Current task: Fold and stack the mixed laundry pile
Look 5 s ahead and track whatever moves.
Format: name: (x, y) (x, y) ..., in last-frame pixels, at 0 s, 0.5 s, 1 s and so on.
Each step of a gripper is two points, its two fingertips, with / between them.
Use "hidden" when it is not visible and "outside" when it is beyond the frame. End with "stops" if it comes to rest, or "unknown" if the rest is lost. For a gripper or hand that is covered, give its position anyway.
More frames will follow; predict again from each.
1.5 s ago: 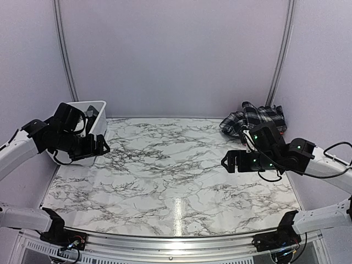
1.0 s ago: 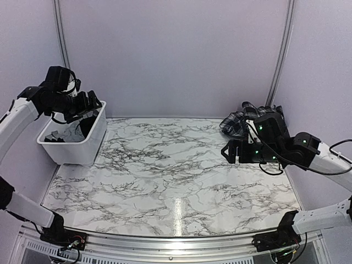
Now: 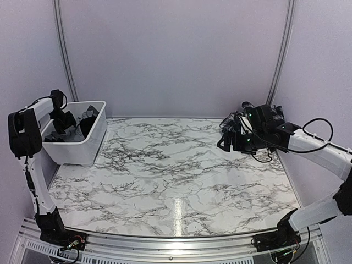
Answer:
grey button-up shirt: (76, 129) (70, 118) (64, 107) (64, 100) (106, 117) (147, 134) (179, 151) (189, 172) (181, 178) (183, 183) (185, 181)
black garment: (81, 131) (79, 128) (77, 125) (75, 122) (75, 126) (76, 131) (75, 134) (73, 133) (74, 134) hidden hidden
robot's left gripper: (65, 132)/(74, 126) (71, 132)/(71, 132) (47, 77)/(47, 77) (39, 31)/(39, 31) outside (205, 27)/(205, 27) (221, 94)/(221, 94) (259, 169)/(259, 169) (170, 136)/(189, 140) (114, 154)/(135, 147) (135, 143)/(135, 143)
robot's right gripper: (218, 144)/(237, 147) (219, 139)/(237, 142) (224, 131)/(241, 136) (231, 127)/(247, 134) (232, 129)/(248, 136) (236, 128)/(251, 136) (236, 134)/(252, 141) (253, 139)/(272, 148) (231, 142)/(248, 148) (219, 151)/(234, 155) (219, 152)/(235, 155)

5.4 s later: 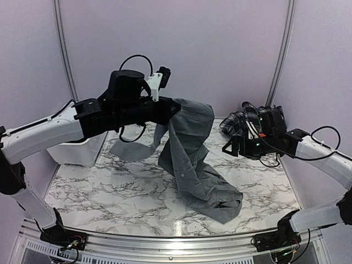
grey button-up shirt: (190, 162) (185, 175) (179, 188) (180, 189) (179, 184) (171, 177) (164, 172) (166, 172) (169, 173) (176, 177) (173, 189)
robot's left gripper: (179, 107)/(179, 107) (139, 178)/(140, 179) (105, 166)/(122, 168) (131, 179)/(147, 189) (132, 172)/(132, 172) (118, 108)/(120, 108) (99, 138)/(117, 137) (136, 158)/(151, 162) (124, 169)/(138, 169) (128, 161)/(139, 160) (138, 136)/(149, 135)
robot's right gripper: (223, 149)/(239, 152) (216, 156)/(228, 157) (188, 170)/(198, 168) (207, 194)/(221, 190) (222, 189)/(222, 189) (238, 117)/(239, 117) (217, 173)/(228, 169) (194, 151)/(206, 151) (178, 149)/(188, 148) (203, 167)/(212, 168) (197, 187)/(206, 188)

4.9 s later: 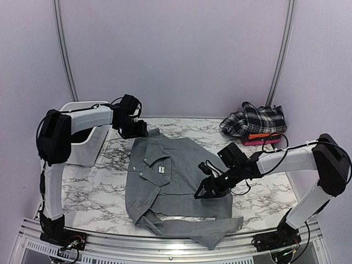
robot's left gripper: (137, 136)/(148, 135) (158, 176)/(165, 181) (162, 176)/(169, 183) (151, 178)/(151, 178) (104, 167)/(111, 167) (121, 140)/(138, 143) (135, 139)/(148, 141) (134, 138)/(134, 138) (134, 139)/(134, 139) (132, 133)/(140, 132) (138, 135)/(148, 135)
robot's right gripper: (195, 196)/(204, 196) (195, 165)/(204, 166) (195, 171)/(204, 172) (201, 174)/(209, 174) (211, 176)/(220, 176) (212, 164)/(222, 164) (215, 155)/(227, 154) (216, 153)/(216, 153) (192, 184)/(197, 179) (207, 156)/(214, 154) (198, 160)/(205, 159)

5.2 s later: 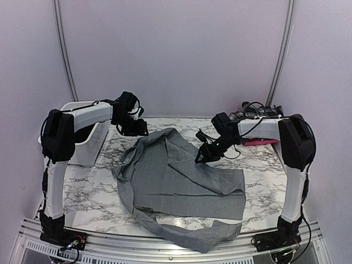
grey button-up shirt: (175, 188) (175, 188) (177, 185) (179, 179) (176, 175) (175, 175) (175, 175) (174, 174) (170, 174) (166, 173) (166, 173)
robot's left gripper: (137, 135)/(147, 135) (137, 140)/(149, 139) (144, 139)/(144, 139) (124, 129)/(124, 129) (114, 121)/(127, 120) (121, 146)/(136, 149) (105, 159)/(118, 161) (117, 152)/(130, 158) (115, 187)/(122, 189) (104, 167)/(118, 163) (97, 185)/(112, 174)
robot's right gripper: (196, 162)/(202, 162) (194, 160)/(194, 160) (204, 142)/(204, 142) (231, 136)/(231, 136) (222, 115)/(232, 114) (207, 153)/(214, 152) (209, 176)/(216, 176) (216, 174)/(223, 174) (218, 193)/(224, 192) (218, 181)/(226, 180) (217, 212)/(224, 205)

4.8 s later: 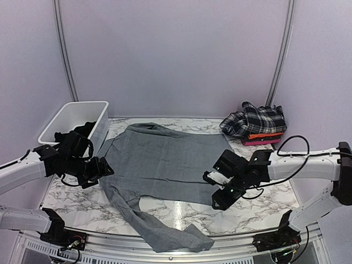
grey button-up shirt: (166, 173) (166, 173) (166, 173) (166, 173) (166, 173) (166, 173) (166, 173) (165, 169) (163, 165) stops
robot's left gripper: (98, 181)/(113, 172) (97, 188)/(112, 177) (97, 196)/(111, 186) (106, 196)/(107, 196) (107, 192)/(107, 192) (106, 190)/(106, 190) (107, 186)/(107, 186) (108, 163)/(108, 163) (115, 150)/(115, 150) (119, 151)/(119, 151) (108, 153)/(122, 143)
robot's right gripper: (214, 207)/(221, 201) (220, 212)/(226, 206) (222, 209)/(222, 209) (224, 204)/(224, 204) (219, 209)/(225, 203) (218, 209)/(224, 204) (221, 206)/(221, 206) (224, 190)/(224, 190) (226, 174)/(226, 174) (226, 166)/(226, 166) (224, 161)/(233, 158)

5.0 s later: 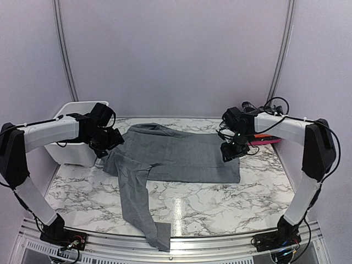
grey button-up shirt: (164, 164) (164, 164) (164, 169) (167, 179) (167, 179) (167, 179) (168, 178) (170, 173) (171, 170) stops
robot's left gripper: (108, 153)/(122, 143) (109, 165)/(124, 156) (110, 177)/(125, 171) (106, 179)/(124, 170) (106, 181)/(125, 172) (105, 179)/(124, 171) (104, 180)/(123, 172) (106, 162)/(126, 154) (110, 151)/(129, 144) (110, 152)/(129, 145) (111, 153)/(130, 147)
robot's right gripper: (224, 161)/(233, 158) (208, 176)/(215, 174) (210, 183)/(216, 181) (196, 183)/(204, 179) (149, 238)/(153, 227) (129, 259)/(135, 243) (139, 238)/(139, 238) (151, 193)/(151, 193) (191, 152)/(196, 151) (187, 161)/(195, 157) (184, 188)/(192, 181)

